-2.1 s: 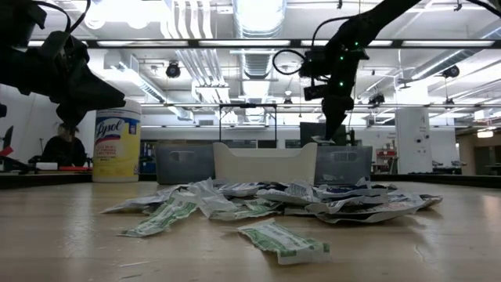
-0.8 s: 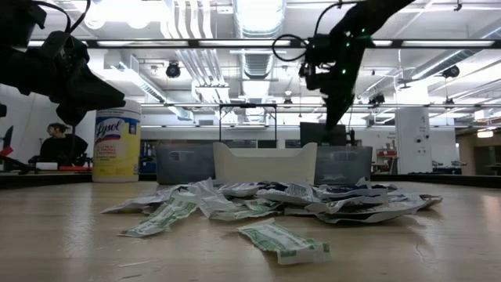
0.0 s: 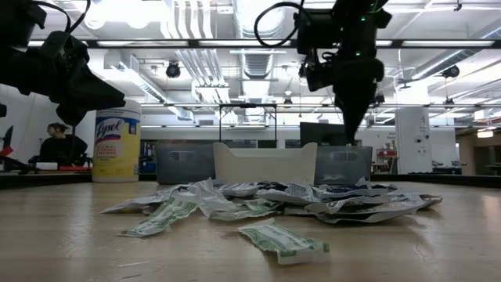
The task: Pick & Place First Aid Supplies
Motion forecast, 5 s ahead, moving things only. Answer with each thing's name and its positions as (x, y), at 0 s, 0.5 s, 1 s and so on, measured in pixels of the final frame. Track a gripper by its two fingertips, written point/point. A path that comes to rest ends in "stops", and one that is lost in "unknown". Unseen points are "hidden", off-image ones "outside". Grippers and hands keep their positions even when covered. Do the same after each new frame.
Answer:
white and blue packet: (401, 195) (401, 195) (401, 195) (401, 195) (410, 193) (410, 193) (407, 192) (408, 193) (403, 192) (407, 191) (421, 194)
robot's right gripper: (350, 138)/(349, 140) (373, 155)/(369, 156) (377, 169)/(372, 170) (386, 177)/(372, 176) (375, 199)/(361, 195) (374, 204)/(366, 202) (370, 201)/(369, 201) (372, 194)/(361, 192) (372, 211)/(363, 208) (369, 200)/(369, 200) (384, 187)/(384, 187)

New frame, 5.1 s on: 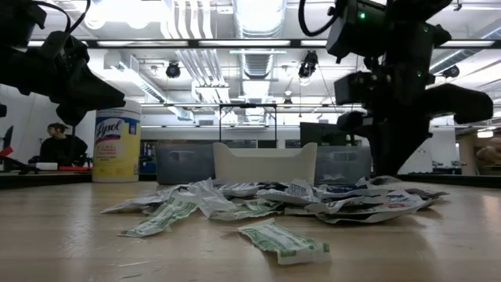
white and blue packet: (380, 182) (376, 157) (400, 132) (360, 124) (327, 135) (330, 155) (332, 168) (334, 172) (335, 176) stops
robot's right gripper: (380, 183)/(379, 183) (382, 161)/(382, 161) (405, 130)/(405, 130) (355, 120)/(355, 120) (330, 140)/(330, 139) (328, 163)/(328, 163) (331, 171)/(331, 170) (328, 163)/(327, 162) (325, 126)/(325, 126) (332, 106)/(333, 108) (354, 132)/(355, 135)

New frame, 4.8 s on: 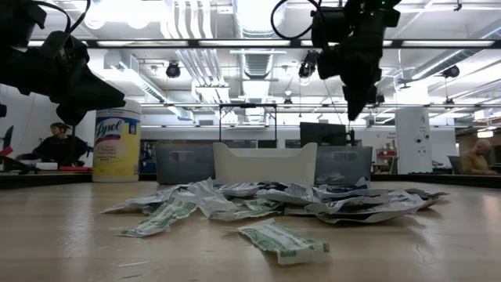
white and blue packet: (424, 194) (424, 194) (424, 194) (424, 194) (424, 194) (424, 194) (425, 194) (424, 194) (423, 177) (422, 157) (376, 112)
robot's right gripper: (350, 118)/(351, 120) (364, 141)/(365, 143) (387, 134)/(390, 136) (405, 157)/(409, 159) (409, 163)/(418, 165) (416, 179)/(427, 179) (420, 195)/(430, 194) (420, 199)/(425, 199) (421, 198)/(422, 198) (427, 164)/(427, 164) (380, 110)/(380, 110)

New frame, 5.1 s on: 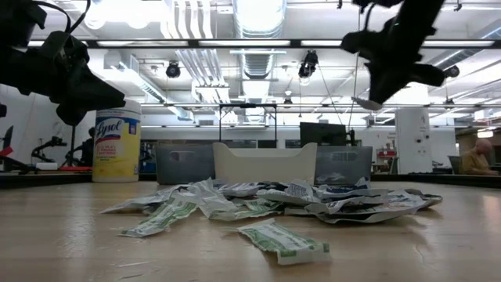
white and blue packet: (366, 103) (337, 128) (330, 149) (333, 163) (336, 172) stops
robot's right gripper: (370, 109)/(370, 109) (333, 123)/(333, 123) (331, 148)/(331, 148) (333, 163)/(333, 163) (330, 162)/(336, 162) (336, 139)/(340, 139) (354, 111)/(356, 111) (390, 113)/(391, 114) (410, 147)/(411, 148) (412, 160)/(422, 162) (407, 178)/(422, 179)

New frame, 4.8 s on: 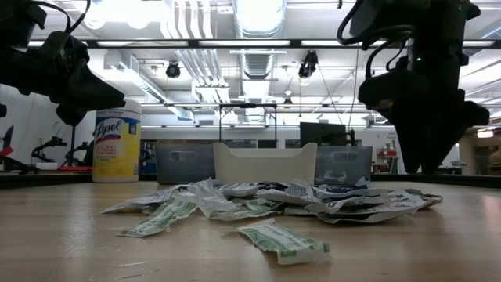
white and blue packet: (413, 197) (413, 196) (415, 196) (419, 195) (422, 194) (420, 187) (411, 178) (382, 157) (352, 136) (329, 130) (333, 157)
robot's right gripper: (410, 174)/(425, 176) (407, 190)/(422, 190) (408, 198)/(421, 198) (412, 199)/(418, 199) (414, 198)/(416, 198) (416, 184)/(417, 184) (415, 173)/(415, 173) (371, 118)/(371, 118) (341, 107)/(341, 107) (333, 128)/(333, 128) (334, 150)/(334, 150)

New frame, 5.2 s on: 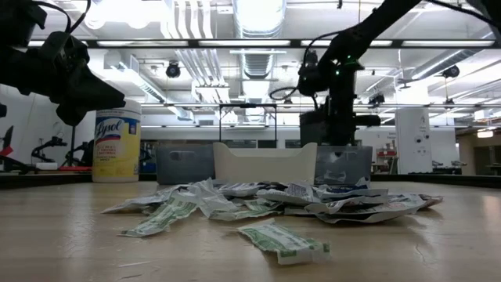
white and blue packet: (335, 164) (335, 170) (334, 173) stops
robot's right gripper: (338, 156)/(338, 156) (335, 157)/(336, 157) (332, 153)/(340, 153) (347, 122)/(347, 122) (370, 107)/(370, 107) (399, 134)/(400, 134) (401, 168)/(402, 168) (402, 177)/(410, 178) (409, 190)/(418, 191) (411, 202)/(421, 204) (412, 210)/(420, 211)

